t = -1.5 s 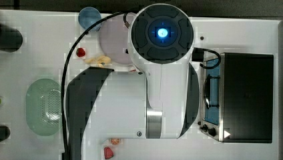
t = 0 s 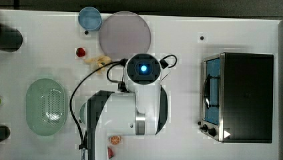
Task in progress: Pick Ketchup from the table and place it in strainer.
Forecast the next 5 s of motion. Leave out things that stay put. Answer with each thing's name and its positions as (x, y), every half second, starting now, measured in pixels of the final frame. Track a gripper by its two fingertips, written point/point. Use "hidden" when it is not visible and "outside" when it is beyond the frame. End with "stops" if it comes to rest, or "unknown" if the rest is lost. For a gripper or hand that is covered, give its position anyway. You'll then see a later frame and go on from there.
red ketchup bottle: hidden hidden hidden (137, 89) (140, 90) (143, 91) (127, 91) (110, 92) (83, 96) (53, 101) (51, 103)
gripper: (149, 93)/(126, 91) (147, 92)/(126, 95) (146, 93)/(127, 96) (142, 95)/(125, 98) (140, 99)/(127, 101) (142, 102)/(129, 104) (146, 100)/(130, 102) (118, 96)/(101, 98) (76, 108)/(60, 110) (50, 116)/(33, 116) (45, 116)/(28, 115)

